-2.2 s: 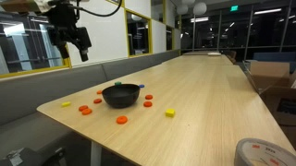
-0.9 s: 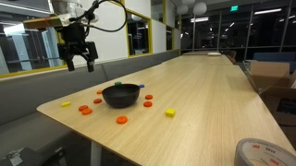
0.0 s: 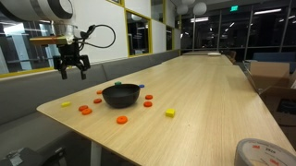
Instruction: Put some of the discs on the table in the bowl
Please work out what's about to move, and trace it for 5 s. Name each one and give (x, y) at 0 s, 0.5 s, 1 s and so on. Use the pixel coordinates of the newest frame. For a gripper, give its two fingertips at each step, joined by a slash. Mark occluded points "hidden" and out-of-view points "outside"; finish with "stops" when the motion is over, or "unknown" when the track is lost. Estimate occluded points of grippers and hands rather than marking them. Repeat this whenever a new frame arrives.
black bowl: (121, 95) (121, 95) (121, 95) (122, 95) (123, 95) (125, 95) stops
gripper: (84, 79)/(66, 79) (86, 87)/(69, 86) (91, 94)/(76, 93) (97, 98)/(82, 97) (100, 99)/(86, 97) (102, 99)/(88, 97) (99, 99)/(86, 97) (98, 100)/(85, 97) (101, 102)/(88, 100) (102, 103)/(90, 100) (103, 103)/(92, 100)

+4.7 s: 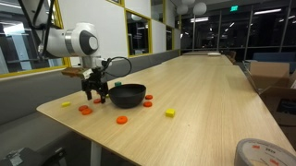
red disc: (98, 101) (99, 95) (100, 88) (103, 81) (125, 75) (127, 84) hidden hidden hidden hidden hidden
gripper: (103, 102)/(90, 100) (102, 103)/(93, 101) (101, 100)/(96, 99) (107, 82)/(101, 81) (131, 74)/(126, 74) (130, 86)/(125, 86) (117, 84)/(106, 83) (93, 87)/(80, 83) (91, 94)/(77, 89) (99, 95)/(84, 93) (107, 94)/(92, 93)

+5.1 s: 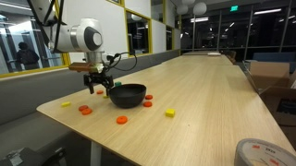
yellow disc: (106, 96) (106, 96) (106, 96) (109, 96) hidden (123, 77) (136, 75) (135, 89) hidden hidden hidden
gripper: (108, 95)/(93, 94) (112, 96)/(98, 95) (116, 96)/(102, 95) (114, 95)/(108, 95) (117, 93)/(112, 93) (127, 76)/(122, 77) (142, 72)/(137, 75) (139, 81)/(132, 83) (129, 77)/(116, 79) (104, 80)/(91, 78) (94, 89)/(80, 87)

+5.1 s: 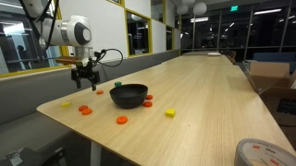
orange disc: (100, 92) (100, 92) (100, 92) (100, 92) (100, 92) (100, 92) (100, 92) (101, 92) (110, 86) (122, 84) (135, 83)
gripper: (94, 90)/(80, 88) (100, 91)/(86, 90) (105, 90)/(92, 90) (107, 91)/(94, 90) (107, 93)/(94, 92) (107, 92)/(94, 92) (107, 92)/(94, 92) (105, 92)/(99, 92) (112, 87)/(106, 88) (131, 79)/(126, 81) (142, 81)/(137, 83)

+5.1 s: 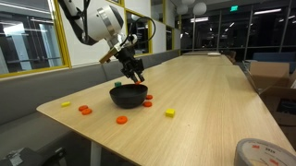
orange disc: (138, 83) (140, 93) hidden hidden hidden hidden hidden hidden hidden hidden hidden
gripper: (143, 81)/(138, 83) (141, 81)/(132, 84) (124, 78)/(112, 80) (115, 82)/(102, 82) (116, 86)/(103, 86) (118, 88)/(105, 87) (118, 89)/(106, 88) (118, 90)/(106, 89) (117, 91)/(109, 90) (118, 89)/(112, 89) (133, 81)/(128, 82)

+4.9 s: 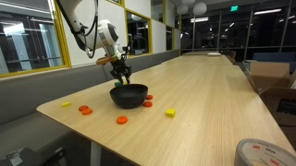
yellow disc: (125, 83) (134, 80) hidden hidden hidden hidden hidden hidden hidden hidden hidden
gripper: (129, 83)/(123, 85) (139, 78)/(134, 81) (135, 83)/(130, 86) (131, 86)/(122, 88) (119, 92)/(112, 90) (115, 93)/(108, 88) (119, 101)/(112, 95) (119, 104)/(116, 97) (118, 113)/(119, 102) (123, 120)/(125, 108) (129, 124)/(130, 111)

